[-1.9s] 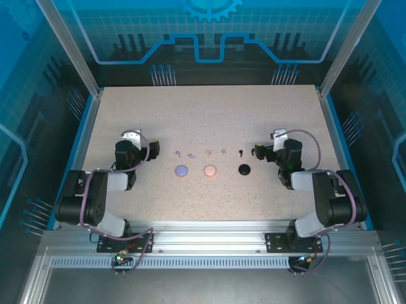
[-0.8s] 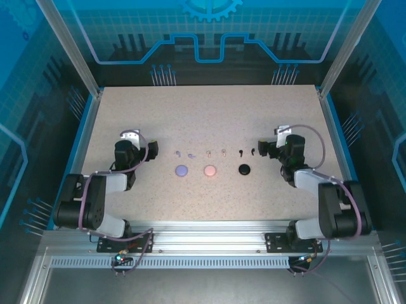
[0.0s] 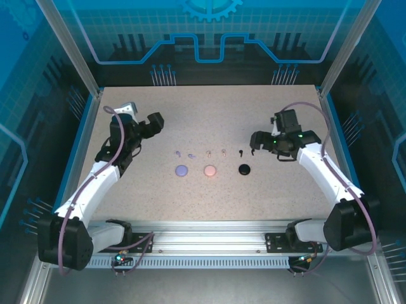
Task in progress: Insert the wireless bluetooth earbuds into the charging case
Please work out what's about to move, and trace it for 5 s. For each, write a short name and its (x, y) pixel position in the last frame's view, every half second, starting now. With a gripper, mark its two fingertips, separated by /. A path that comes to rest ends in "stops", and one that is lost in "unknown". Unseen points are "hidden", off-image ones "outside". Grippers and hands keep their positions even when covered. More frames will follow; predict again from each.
black charging case: (244, 170) (244, 170) (244, 170) (244, 170) (244, 170) (244, 170) (244, 166) (245, 147) (245, 135) (244, 128) (244, 129)
robot's left gripper: (138, 123)/(158, 116) (174, 126)/(192, 118) (178, 127)/(196, 119) (178, 127)/(196, 119) (179, 126)/(197, 118) (179, 126)/(197, 117) (185, 123)/(202, 115) (203, 128)/(217, 121) (221, 138)/(234, 134) (236, 133)/(244, 132) (241, 131)/(246, 130)
robot's right gripper: (255, 142)/(275, 147) (240, 166)/(258, 164) (237, 170)/(252, 166) (238, 170)/(251, 167) (238, 172)/(251, 169) (238, 172)/(250, 169) (239, 173)/(249, 172) (243, 140)/(251, 146) (242, 127)/(246, 136) (243, 122)/(246, 131) (240, 125)/(244, 134)

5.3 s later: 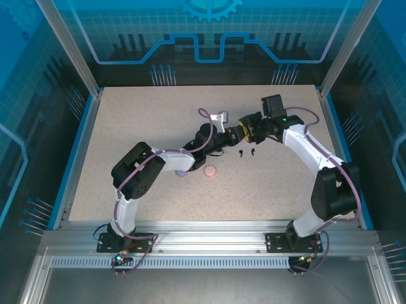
robot's right gripper: (240, 125)/(244, 134) (240, 125)/(244, 134) (258, 108)/(264, 126) (261, 131)/(269, 141) (253, 126)/(261, 135) (249, 126)/(256, 133) (255, 126)/(262, 134) (255, 117)/(260, 135) (246, 113)/(249, 129) (245, 115)/(247, 125) (245, 115)/(247, 125)

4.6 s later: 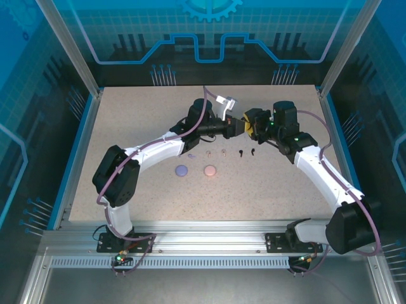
robot's left gripper: (246, 124)/(248, 125) (245, 123)/(248, 125) (243, 123)/(247, 125) (243, 123)/(246, 124) (244, 123)/(246, 124) (239, 120)/(241, 121) (240, 123)/(242, 124) (241, 124)/(242, 125) stops
robot's right gripper: (245, 115)/(247, 125) (245, 115)/(246, 125) (245, 115)/(246, 125) (245, 116)/(246, 125) (244, 112)/(247, 128) (262, 109)/(269, 121) (249, 125)/(257, 129) (250, 126)/(258, 131) (254, 127)/(260, 131) (249, 130)/(254, 132) (249, 130)/(254, 132)

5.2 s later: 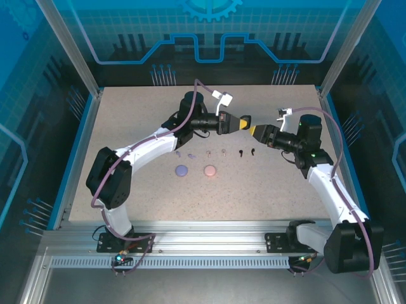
black charging case: (245, 122) (246, 123) (247, 124) (248, 122) (248, 121) (247, 118) (242, 118) (235, 122) (230, 125) stops
robot's left gripper: (244, 123)/(245, 124) (245, 123)/(246, 124) (246, 125)/(247, 126) (247, 122)/(248, 123) (247, 122)/(248, 122) (233, 115)/(242, 120) (225, 117)/(233, 124) (225, 127)/(229, 130) stops
robot's right gripper: (250, 129)/(255, 131) (250, 127)/(254, 129) (250, 126)/(253, 128) (250, 124)/(252, 125) (251, 123)/(251, 123) (253, 117)/(253, 117) (242, 116)/(242, 116) (236, 123)/(236, 123) stops

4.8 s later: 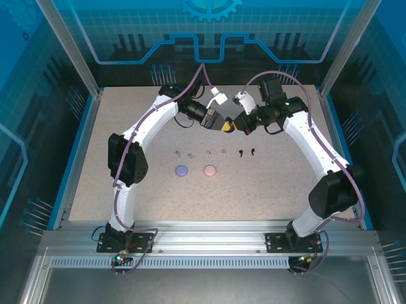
black charging case: (230, 125) (230, 123) (226, 124) (225, 119) (218, 117) (212, 114) (212, 114) (212, 114) (213, 115) (216, 117) (220, 119)
robot's left gripper: (228, 128)/(229, 129) (228, 127)/(229, 128) (225, 128)/(226, 129) (223, 122)/(226, 124) (213, 119)/(217, 121) (211, 117)/(215, 119) (211, 117)/(215, 119) (211, 117)/(215, 119) (212, 118)/(216, 120) (215, 121)/(218, 123) (219, 122)/(222, 125)
robot's right gripper: (234, 124)/(234, 124) (234, 122)/(238, 119) (263, 106)/(275, 106) (251, 138)/(263, 141) (237, 147)/(247, 148) (237, 151)/(245, 151) (237, 153)/(244, 153) (238, 153)/(243, 153) (239, 152)/(241, 153) (241, 150)/(243, 150) (248, 120)/(250, 120)

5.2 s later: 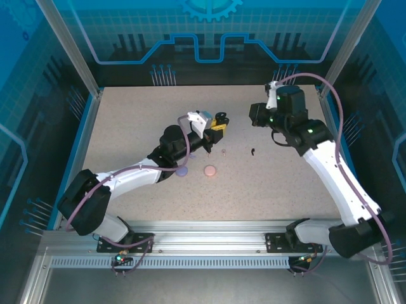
black charging case: (222, 119) (228, 105) (233, 105) (233, 105) (233, 106) (233, 106) (234, 106) (234, 106) (233, 105) stops
robot's left gripper: (221, 122)/(225, 125) (227, 106)/(231, 109) (233, 108)/(236, 112) (233, 108)/(237, 112) (233, 109)/(236, 113) (233, 110)/(236, 114) (233, 110)/(237, 114) (233, 109)/(237, 113) (230, 108)/(234, 111) stops
robot's right gripper: (252, 109)/(254, 109) (245, 97)/(247, 97) (235, 100)/(237, 99) (235, 101)/(236, 101) (236, 104)/(236, 104) (233, 107)/(234, 107) (229, 109)/(237, 105) (265, 92)/(279, 96) (256, 136)/(268, 141) (252, 146)/(260, 149) (249, 147)/(256, 149)

